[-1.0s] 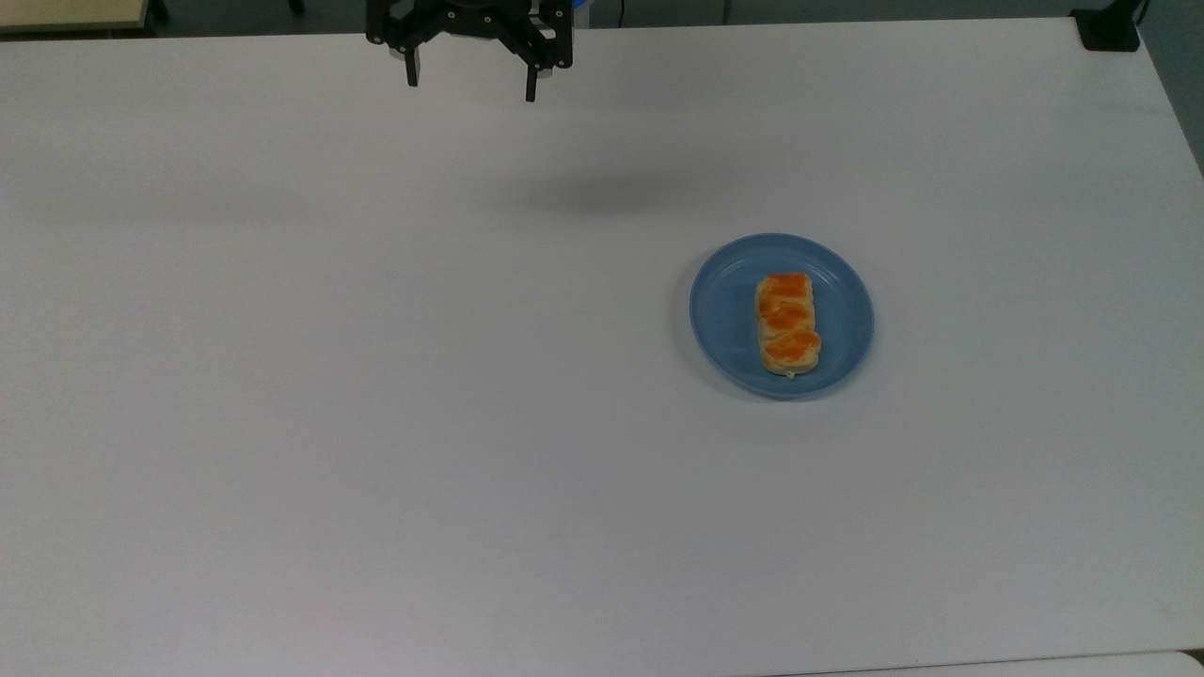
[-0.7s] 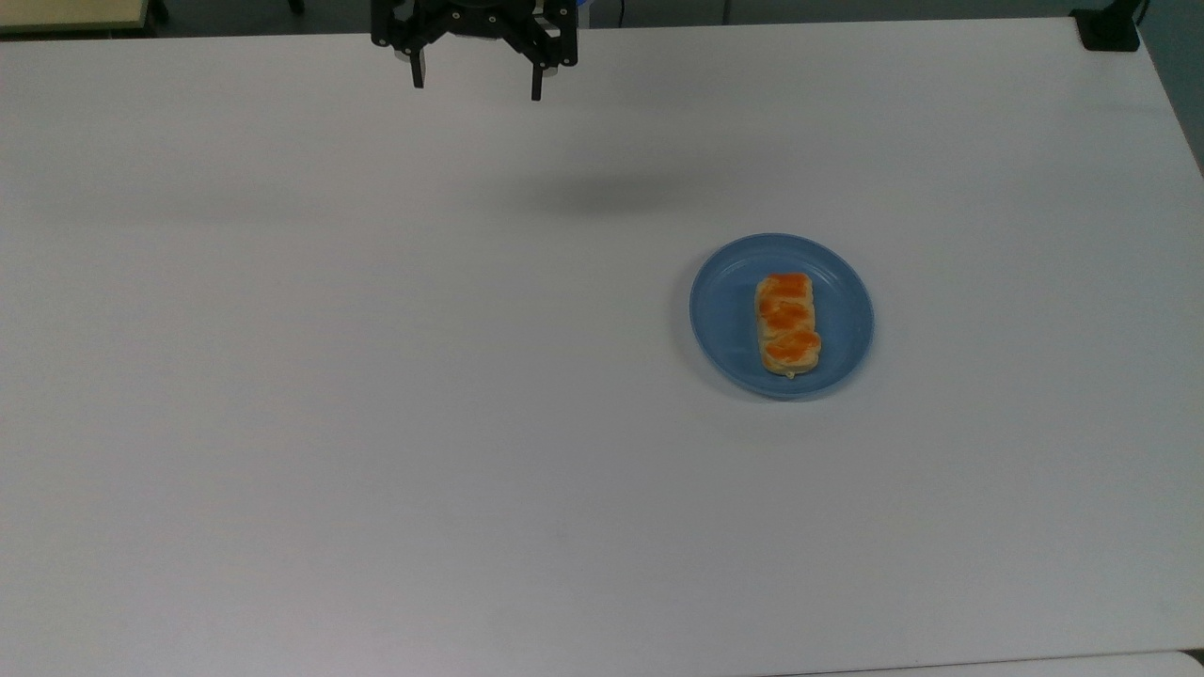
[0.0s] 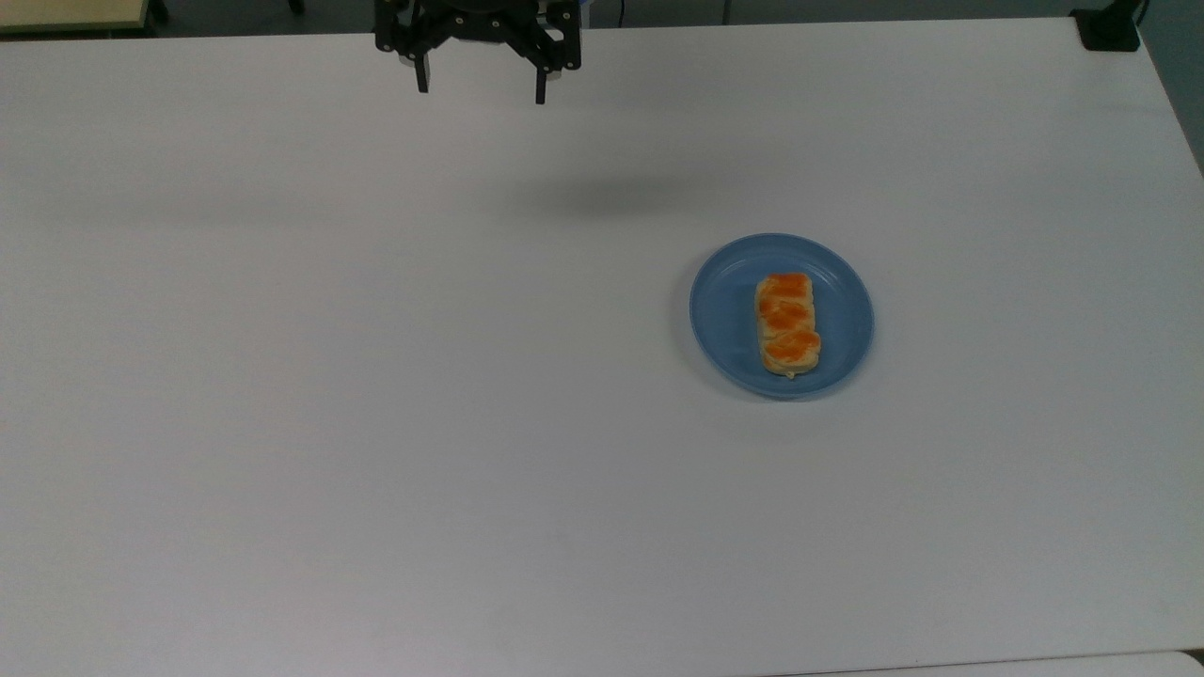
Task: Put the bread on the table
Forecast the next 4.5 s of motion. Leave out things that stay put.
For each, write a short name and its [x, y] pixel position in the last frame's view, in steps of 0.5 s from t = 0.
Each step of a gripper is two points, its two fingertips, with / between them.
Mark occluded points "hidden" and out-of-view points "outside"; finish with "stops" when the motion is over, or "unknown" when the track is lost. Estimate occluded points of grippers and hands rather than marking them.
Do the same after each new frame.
golden bread loaf: [788, 323] [788, 323] [788, 323] [788, 323] [785, 327] [753, 290] [608, 232] [550, 225] stops
gripper: [432, 94]/[537, 103] [579, 208]/[675, 200] [724, 297]/[807, 290] [749, 318]/[827, 313] [766, 332]/[801, 330] [751, 286]/[769, 285] [578, 232]/[594, 231] [523, 227]/[567, 226] [510, 194]/[592, 195] [520, 121]/[619, 126]

